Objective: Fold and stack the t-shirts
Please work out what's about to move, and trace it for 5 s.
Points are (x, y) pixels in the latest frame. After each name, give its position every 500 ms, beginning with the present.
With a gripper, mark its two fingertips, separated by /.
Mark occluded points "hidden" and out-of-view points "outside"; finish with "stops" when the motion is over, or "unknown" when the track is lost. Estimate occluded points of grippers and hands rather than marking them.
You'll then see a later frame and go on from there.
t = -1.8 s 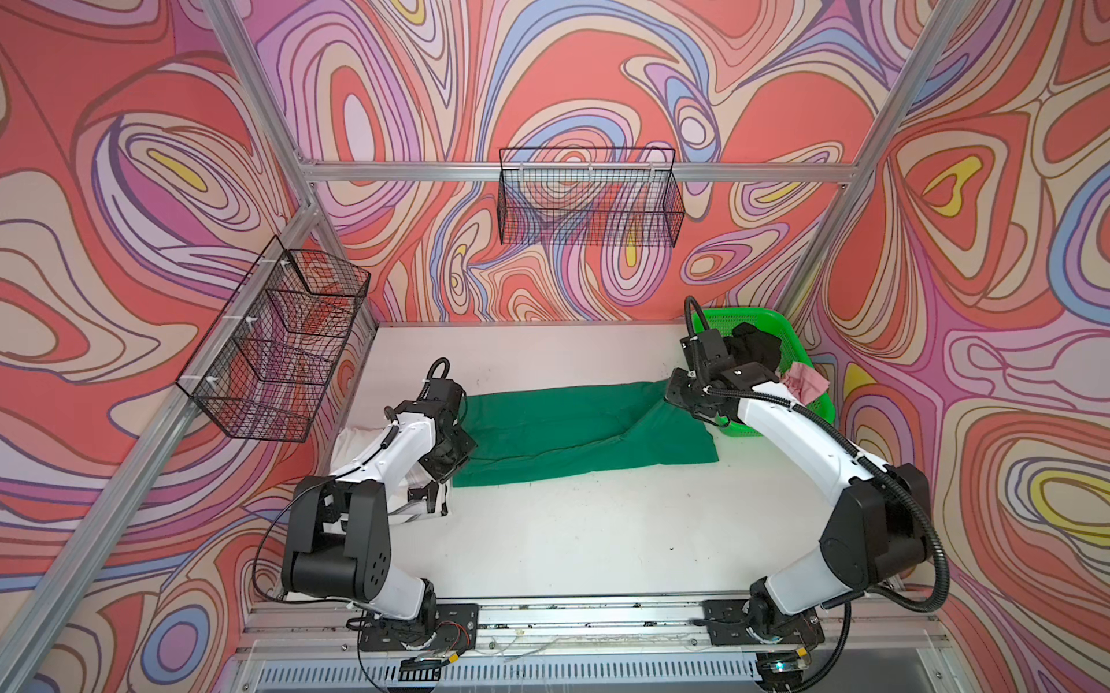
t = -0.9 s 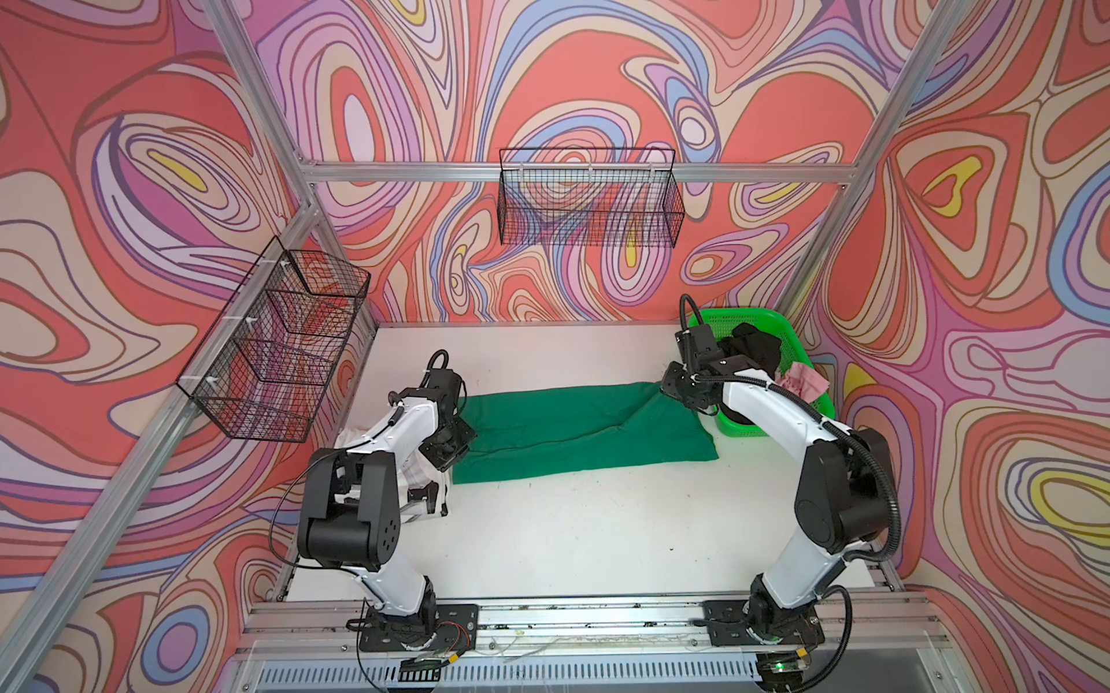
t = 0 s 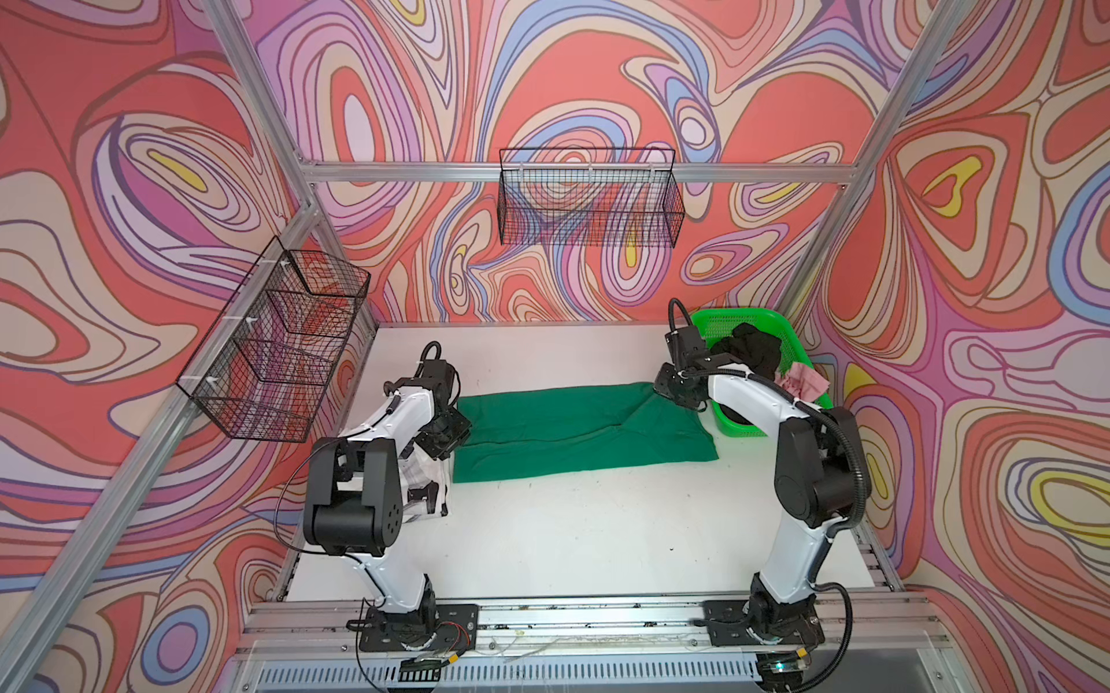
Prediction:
robot's left gripper: (449, 455)/(461, 444) (444, 449)/(462, 431) (436, 453)/(469, 425) (423, 461)/(457, 432) (428, 459)/(462, 430) stops
robot's right gripper: (669, 390)/(669, 390) (668, 393)/(668, 393) (656, 386)/(672, 393) (646, 408)/(666, 422) (635, 420)/(642, 425) (640, 417)/(652, 426) (642, 428)/(644, 429) (634, 407)/(634, 407) (616, 393)/(616, 393) (604, 387)/(610, 391) (617, 378)/(631, 384)

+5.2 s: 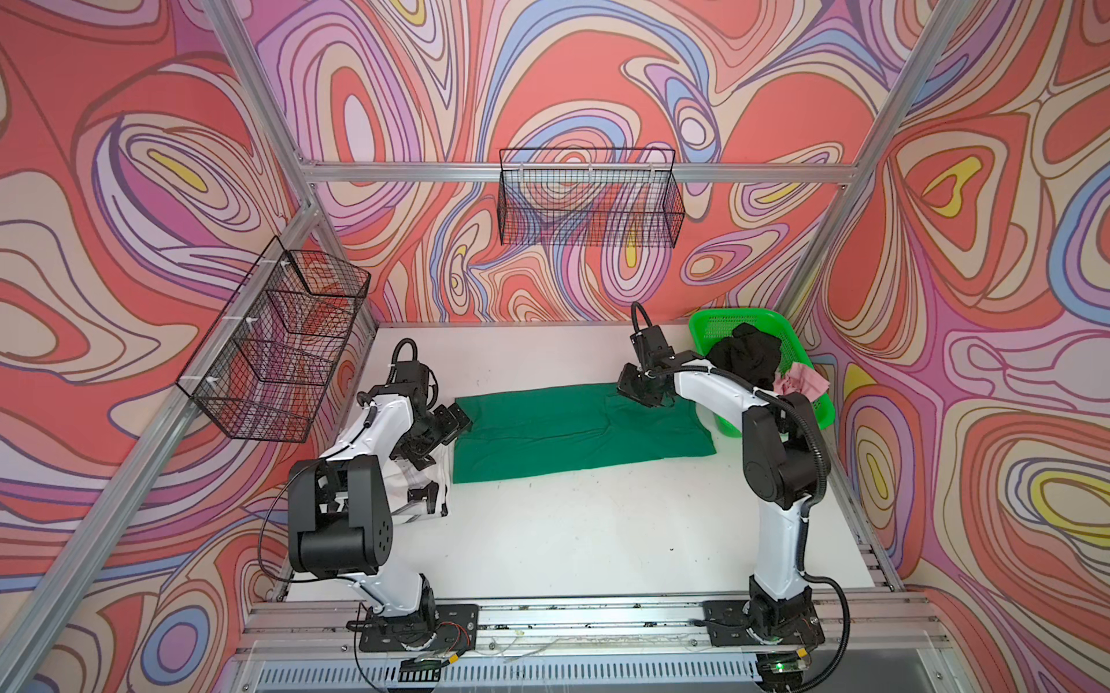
green t-shirt: (583, 430) (583, 430) (583, 430) (582, 429) (580, 427) (579, 432) (578, 447) stops
robot's left gripper: (437, 460)/(469, 430) (437, 460)/(469, 430) (454, 440)/(489, 414) (470, 441)/(506, 421) (477, 456)/(513, 436) (498, 487)/(534, 464) (540, 531)/(578, 506) (543, 499)/(584, 477) (515, 482)/(556, 470) (528, 509)/(568, 493) (541, 531)/(581, 512)
robot's right gripper: (619, 389)/(632, 395) (607, 390)/(620, 397) (625, 391)/(654, 402) (627, 408)/(657, 418) (623, 395)/(652, 406) (612, 375)/(640, 383) (598, 369)/(625, 373) (611, 360)/(640, 367) (613, 389)/(641, 397) (593, 370)/(619, 376) (599, 376)/(629, 380)

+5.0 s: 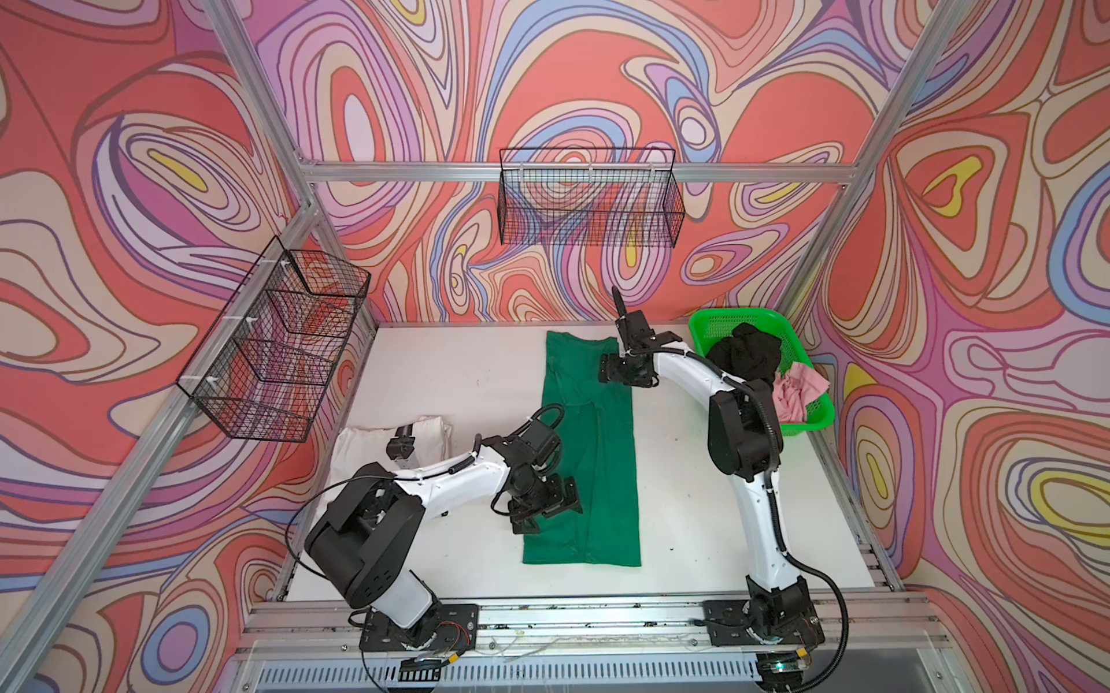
green t-shirt: (585, 452) (585, 452) (585, 452) (585, 452) (585, 452) (585, 452) (585, 452) (587, 440) (589, 427) (592, 417) (593, 412)
robot's left gripper: (541, 531)/(581, 512) (520, 519)/(559, 498) (496, 577)/(531, 557) (505, 563)/(531, 549) (513, 560)/(533, 552) (519, 560)/(531, 555) (528, 559)/(532, 557) (534, 555)/(535, 555) (544, 522)/(545, 522) (550, 477)/(551, 477) (557, 445)/(558, 444)
robot's right gripper: (599, 376)/(629, 380) (607, 428)/(642, 430) (618, 538)/(650, 542) (626, 559)/(650, 565) (627, 559)/(645, 563) (625, 555)/(636, 557) (627, 556)/(629, 556) (636, 555)/(636, 555) (646, 511)/(646, 511) (650, 471)/(650, 471) (642, 430)/(642, 430)

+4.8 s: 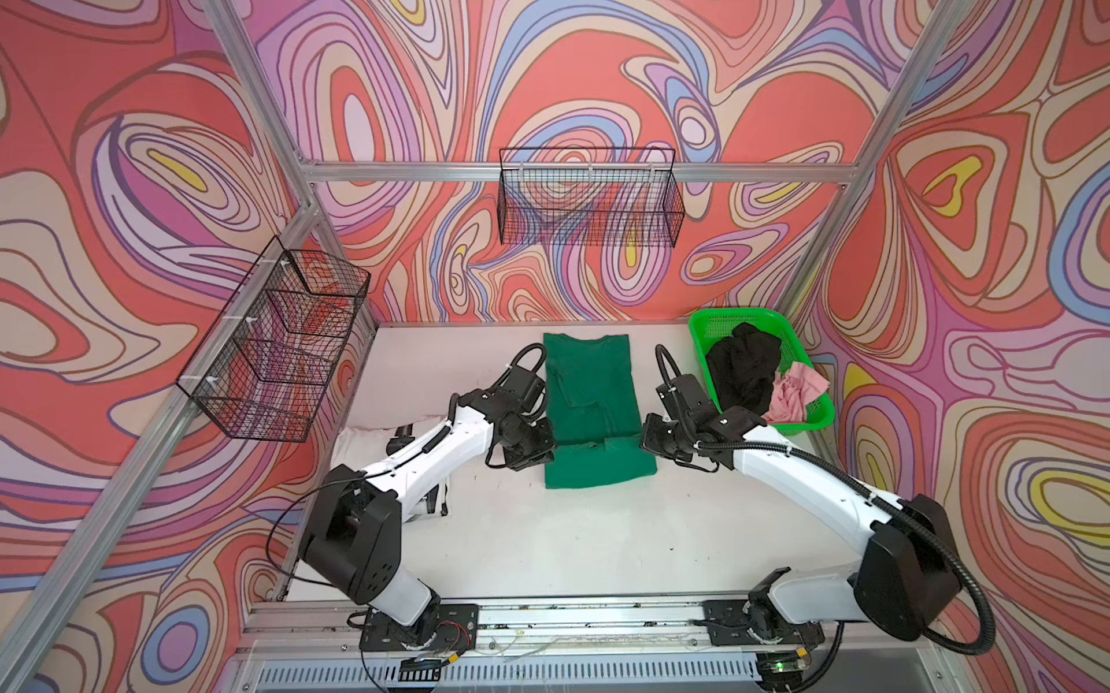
robot's left gripper: (552, 459)/(553, 459) (555, 436)/(556, 436) (557, 422)/(558, 422) (555, 421)/(556, 420) (552, 424)/(559, 420) (547, 409)/(559, 402) (532, 429)/(560, 412) (533, 476)/(562, 455) (543, 480)/(567, 464) (547, 479)/(567, 466) (555, 475)/(561, 471)
robot's right gripper: (644, 441)/(644, 441) (640, 414)/(640, 414) (637, 411)/(637, 411) (633, 410)/(633, 410) (631, 407)/(631, 407) (624, 390)/(639, 397) (632, 402)/(661, 414) (649, 464)/(672, 473) (642, 455)/(660, 464) (640, 452)/(654, 459) (641, 453)/(652, 459)

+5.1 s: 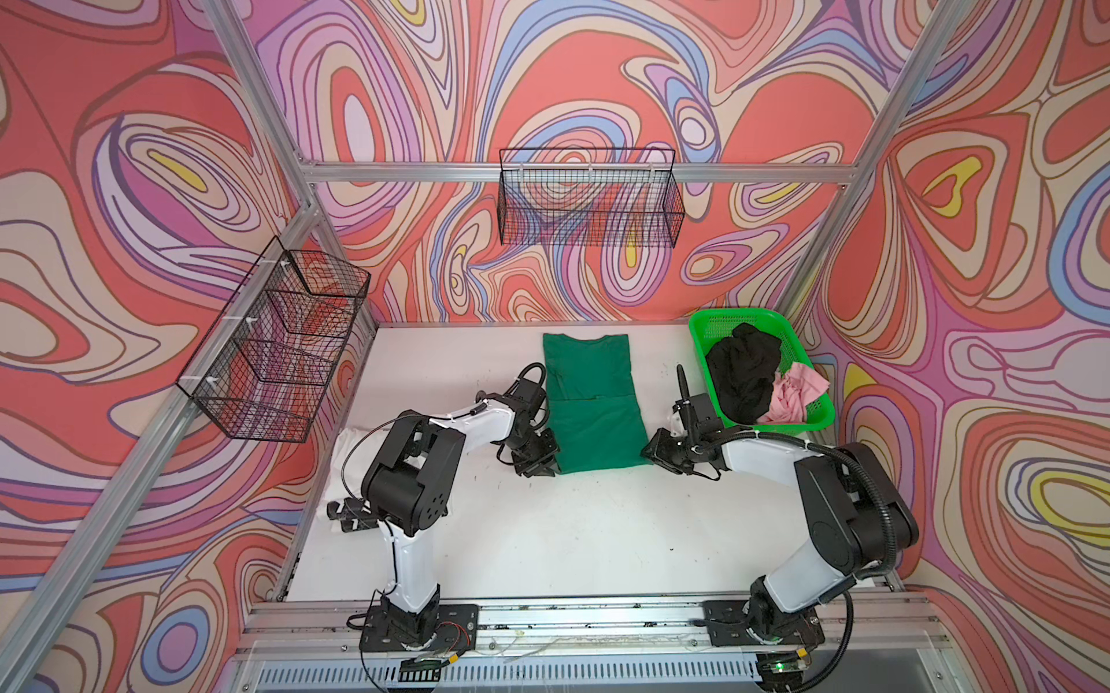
green t-shirt: (593, 404) (596, 411) (598, 418) (600, 430) (598, 415) (597, 411) (601, 412) (603, 410) (602, 407) (599, 397) (595, 391)
robot's left gripper: (555, 475)/(560, 471) (557, 472)/(558, 471) (557, 483)/(558, 483) (559, 493)/(560, 492) (563, 456)/(564, 455) (563, 429)/(564, 428) (564, 411)/(565, 410) (564, 405)/(565, 404) (559, 401)/(560, 400) (556, 389)/(557, 388) (552, 380)/(553, 379)
robot's right gripper: (641, 454)/(651, 460) (644, 460)/(646, 461) (651, 473)/(651, 473) (661, 482)/(661, 482) (661, 427)/(661, 427) (652, 402)/(652, 402) (648, 385)/(648, 385) (642, 371)/(642, 371) (633, 361)/(633, 361) (624, 354)/(624, 354) (619, 350)/(619, 350)

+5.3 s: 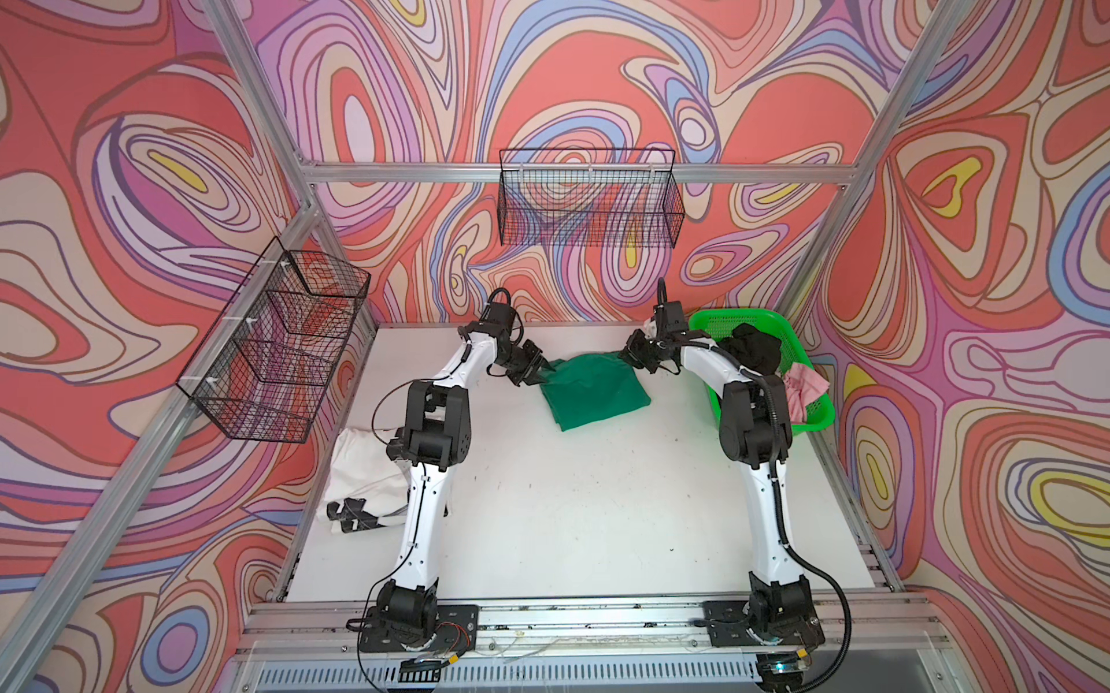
green t-shirt: (593, 390) (593, 389) (593, 388) (591, 393) (601, 423) (604, 430) (604, 430) (606, 431) (614, 442) stops
robot's left gripper: (549, 380)/(556, 370) (543, 381)/(559, 356) (528, 388)/(551, 363) (527, 410)/(548, 386) (522, 443)/(544, 416) (521, 440)/(547, 417) (524, 429)/(551, 409) (527, 432)/(554, 412) (529, 434)/(555, 414) (563, 414)/(588, 394) (588, 433)/(614, 415)
robot's right gripper: (620, 355)/(620, 355) (622, 342)/(634, 352) (609, 343)/(624, 350) (607, 378)/(622, 385) (617, 438)/(633, 446) (643, 420)/(661, 429) (644, 425)/(664, 433) (651, 426)/(654, 427) (661, 456)/(661, 456) (660, 469)/(660, 469) (660, 468)/(660, 468)

